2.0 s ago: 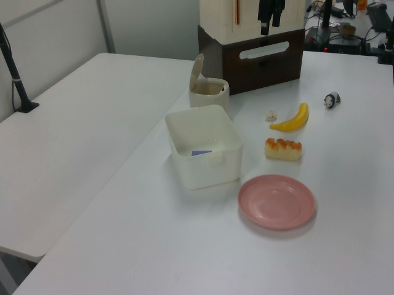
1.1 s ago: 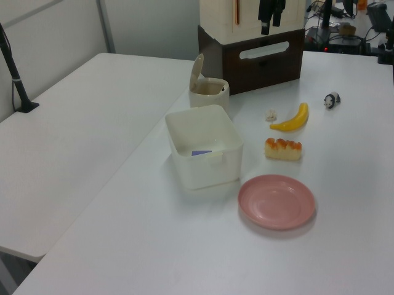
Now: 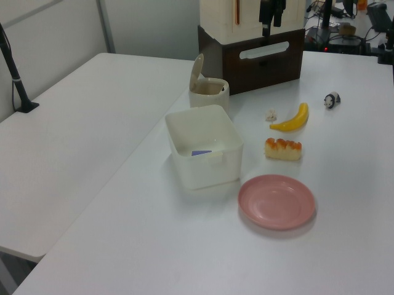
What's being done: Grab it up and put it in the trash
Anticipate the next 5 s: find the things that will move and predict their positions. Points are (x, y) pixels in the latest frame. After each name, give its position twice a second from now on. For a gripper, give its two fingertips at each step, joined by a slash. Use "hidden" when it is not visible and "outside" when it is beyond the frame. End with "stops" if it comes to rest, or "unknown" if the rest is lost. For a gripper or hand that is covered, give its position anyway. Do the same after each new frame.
gripper: (277, 27)/(266, 36) (276, 28)/(266, 37) (276, 28)/(266, 37) (276, 28)/(266, 37) (272, 33)/(261, 42) (271, 47)/(261, 58) (271, 72)/(263, 85) (271, 96)/(263, 111) (271, 105)/(263, 119) (272, 106)/(265, 120) (273, 109)/(268, 119)

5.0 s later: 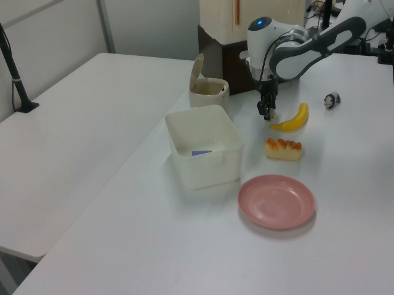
crumpled white paper ball: (271, 115) (268, 114) (259, 97) (246, 75) (235, 63) (216, 77) (215, 87) hidden hidden hidden hidden
gripper: (273, 109)/(268, 119) (268, 111)/(267, 114) (259, 96)/(259, 97) (247, 73)/(247, 74) (236, 59)/(235, 60) (217, 75)/(216, 75) (218, 76)/(214, 78) (224, 71)/(210, 79) (234, 64)/(221, 73) (267, 44)/(257, 54) (274, 33)/(264, 41)

